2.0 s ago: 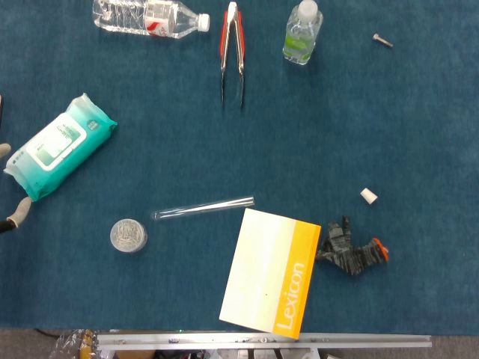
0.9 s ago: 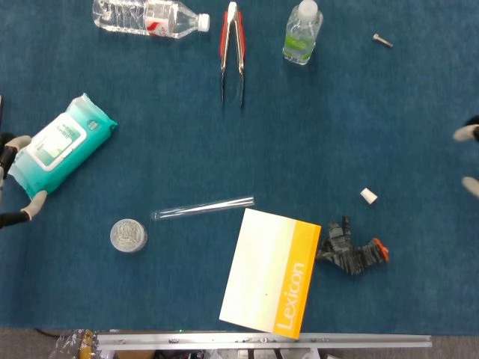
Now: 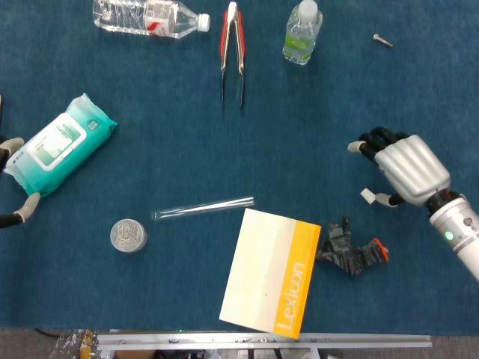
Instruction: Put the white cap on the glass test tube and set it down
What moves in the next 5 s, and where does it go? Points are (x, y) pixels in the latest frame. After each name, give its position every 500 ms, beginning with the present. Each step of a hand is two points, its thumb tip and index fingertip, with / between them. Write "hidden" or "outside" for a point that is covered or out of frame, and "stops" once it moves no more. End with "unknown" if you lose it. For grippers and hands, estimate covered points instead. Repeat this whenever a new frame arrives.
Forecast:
white cap: (369, 196) (369, 196) (369, 196) (367, 194) (364, 190) stops
right robot hand: (376, 197)/(350, 148) (381, 203)/(352, 156) (378, 205)/(350, 158) (370, 200)/(341, 153) (367, 194)/(341, 145) (366, 191)/(339, 142) (362, 196)/(340, 157) (362, 200)/(349, 175) (363, 197)/(352, 177) (361, 192)/(354, 178) (362, 194)/(357, 183)

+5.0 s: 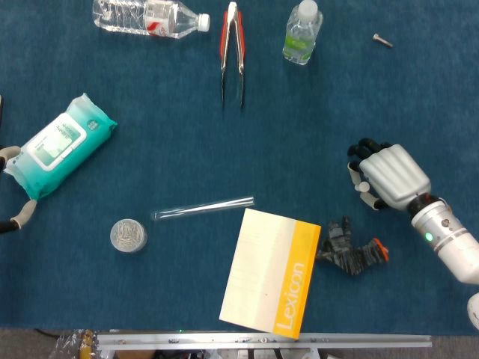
white cap: (362, 187) (362, 183) (357, 164) (363, 132) (367, 113) (368, 111) (376, 110) (385, 108) (390, 107) (393, 107) (398, 107)
glass test tube: (203, 208) (203, 208) (203, 208) (203, 208) (203, 208) (203, 208) (203, 208) (203, 208) (203, 203) (202, 198) (204, 198)
left robot hand: (34, 200)/(19, 149) (34, 200)/(19, 149) (43, 198)/(31, 147) (94, 205)/(82, 163) (139, 208)/(133, 172) (152, 213)/(168, 178) (174, 216)/(189, 185) (185, 217)/(200, 187) (188, 212)/(199, 187) (187, 207)/(193, 190) (194, 207)/(198, 191)
right robot hand: (362, 194)/(357, 183) (362, 191)/(358, 179) (356, 171)/(353, 159) (363, 140)/(361, 127) (366, 120)/(365, 107) (367, 119)/(366, 106) (375, 117)/(374, 104) (384, 116)/(384, 103) (389, 114)/(389, 102) (392, 114)/(392, 102) (397, 114)/(398, 101)

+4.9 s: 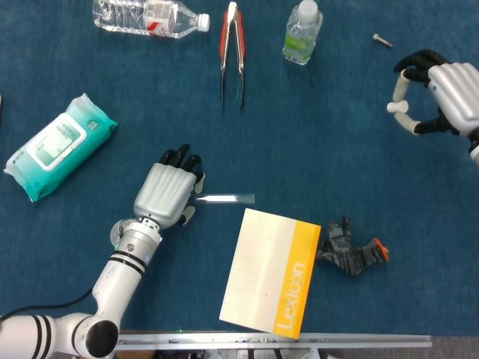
white cap: (397, 107) (401, 106) (405, 104) (402, 102) (393, 104) (374, 109) (354, 117) (324, 130) (300, 135) (288, 138) (282, 141)
glass test tube: (204, 198) (206, 198) (208, 197) (207, 193) (206, 186) (216, 182) (224, 178) (231, 169) (233, 160) stops
left robot hand: (193, 207)/(198, 191) (199, 206)/(201, 192) (202, 203)/(204, 192) (199, 198)/(203, 186) (197, 192)/(201, 179) (206, 189)/(210, 176) (213, 186)/(217, 173) (220, 179)/(223, 166) (222, 171)/(225, 157) (221, 169)/(224, 156) (219, 167)/(222, 154)
right robot hand: (396, 114)/(397, 102) (400, 113)/(401, 100) (403, 111)/(404, 98) (401, 110)/(402, 97) (393, 111)/(393, 99) (373, 116)/(374, 103) (354, 125)/(354, 111) (326, 137)/(326, 123) (301, 143)/(300, 129) (290, 146)/(288, 131) (284, 148)/(283, 134)

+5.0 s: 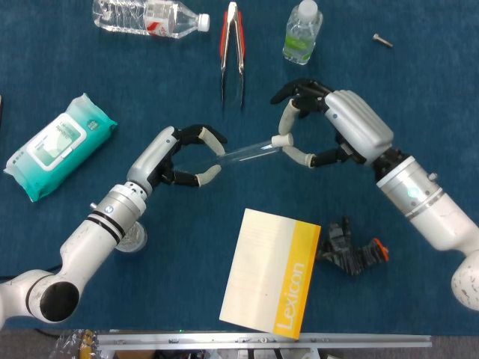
white cap: (282, 141) (284, 139) (286, 140) (282, 141) (279, 142) (287, 147) (277, 152) (257, 171) (240, 179) (236, 177) (232, 174)
glass test tube: (230, 158) (229, 156) (223, 153) (227, 155) (230, 157) (234, 158) (222, 159) (204, 171) (189, 174) (185, 170) (182, 171)
left robot hand: (219, 167)/(222, 154) (219, 166)/(222, 153) (216, 163)/(218, 150) (218, 165)/(221, 153) (221, 167)/(224, 155) (222, 166)/(225, 153) (213, 168)/(215, 155) (195, 177)/(199, 164) (183, 179)/(186, 167) (179, 175)/(183, 163) (178, 173)/(183, 154)
right robot hand: (284, 148)/(283, 134) (286, 147)/(284, 132) (287, 147)/(287, 134) (283, 148)/(282, 135) (279, 148)/(277, 136) (267, 153)/(266, 141) (279, 138)/(276, 130) (309, 126)/(306, 119) (334, 120)/(332, 112) (341, 117)/(340, 110) (358, 112)/(357, 104)

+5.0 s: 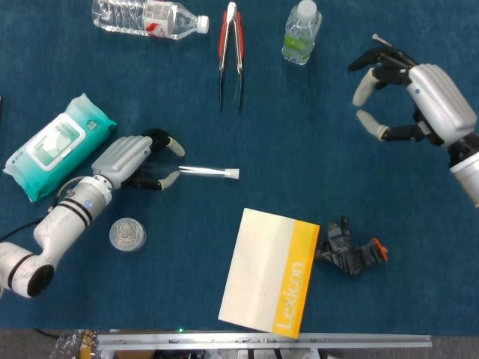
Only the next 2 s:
left robot hand: (178, 173)/(183, 154) (155, 160)/(159, 134) (109, 148)/(109, 112) (42, 145)/(35, 104) (12, 155)/(0, 112)
right robot hand: (358, 112)/(357, 104) (408, 111)/(410, 106) outside outside outside

